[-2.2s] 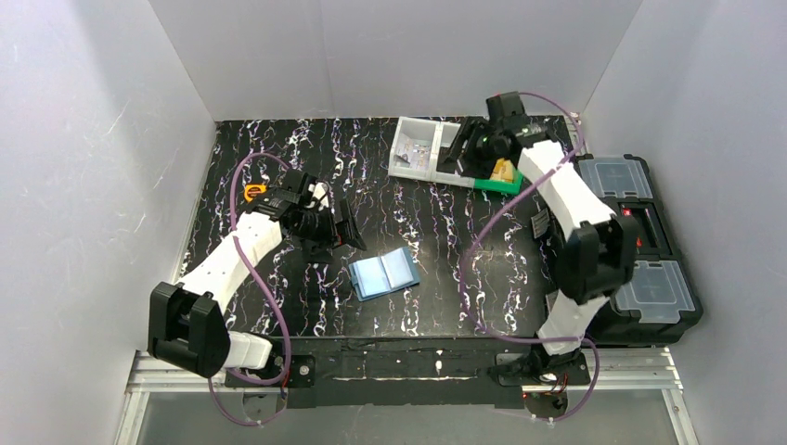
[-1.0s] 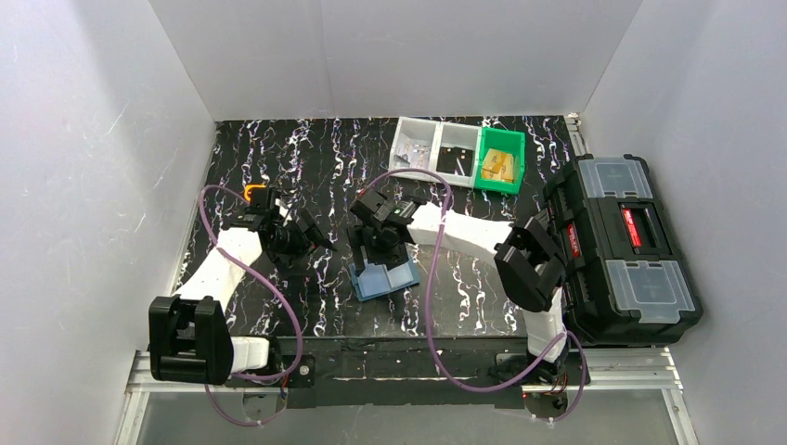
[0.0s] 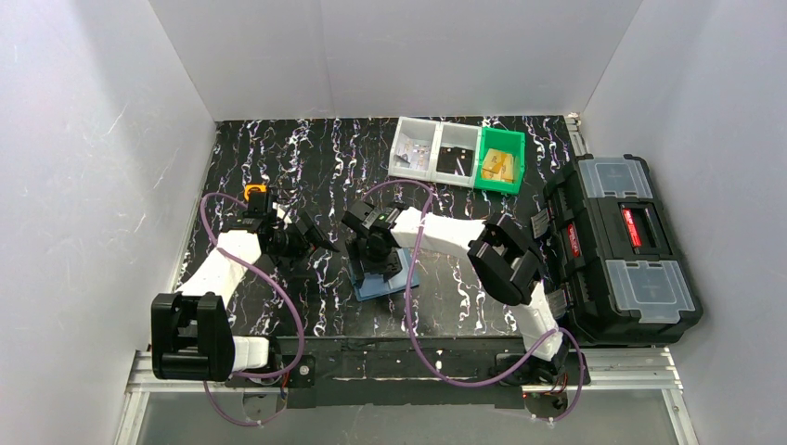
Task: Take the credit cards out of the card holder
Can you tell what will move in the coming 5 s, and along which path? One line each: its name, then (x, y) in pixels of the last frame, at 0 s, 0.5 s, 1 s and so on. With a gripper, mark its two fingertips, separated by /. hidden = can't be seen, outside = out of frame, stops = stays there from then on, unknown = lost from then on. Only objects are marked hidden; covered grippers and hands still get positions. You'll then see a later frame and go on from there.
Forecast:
robot's left gripper: (318, 273)/(339, 249) (319, 275)/(339, 250) (334, 276)/(347, 262) (353, 285)/(364, 279) (358, 287)/(365, 283) (360, 286)/(367, 282) (343, 265)/(344, 264) (344, 267)/(345, 266) (347, 266)/(348, 265) (350, 266)/(351, 266) (356, 275)/(360, 273)
robot's right gripper: (358, 285)/(383, 280) (362, 285)/(379, 282) (376, 284)/(378, 284) (376, 285)/(376, 285) (377, 286)/(377, 286) (377, 285)/(381, 285) (356, 270)/(381, 266) (371, 280)/(393, 274) (378, 283)/(384, 281) (383, 281)/(383, 281) (382, 273)/(382, 273)

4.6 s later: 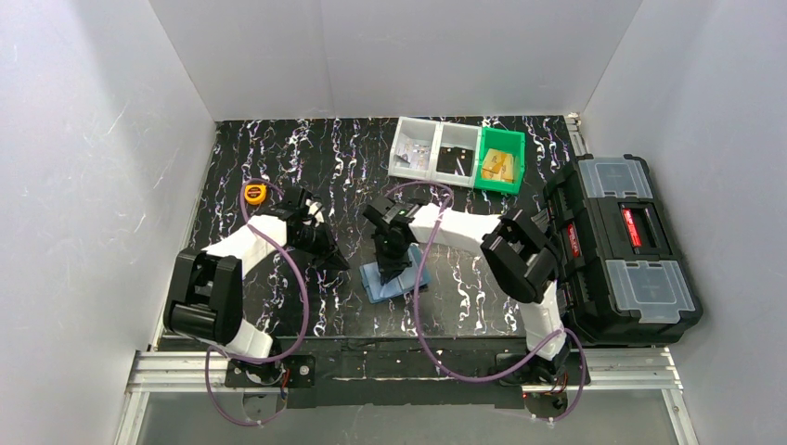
blue card holder: (395, 275) (388, 273) (385, 274) (390, 278) (392, 278) (386, 276) (381, 275) stops
robot's left gripper: (350, 266)/(351, 265) (356, 275)/(360, 272) (358, 278)/(362, 276) (362, 281)/(364, 280) (363, 281)/(363, 281) (365, 282)/(365, 282) (369, 283)/(369, 283) (366, 282)/(368, 281) (358, 277)/(362, 275) (349, 276)/(353, 275) (351, 265)/(357, 263)
robot's right gripper: (383, 281)/(383, 281) (382, 273)/(382, 273) (382, 273)/(382, 273) (379, 273)/(397, 278) (400, 270)/(426, 280) (394, 268)/(419, 280) (371, 253)/(395, 265) (368, 259)/(392, 272) (364, 250)/(388, 263) (352, 250)/(376, 263) (353, 255)/(378, 268)

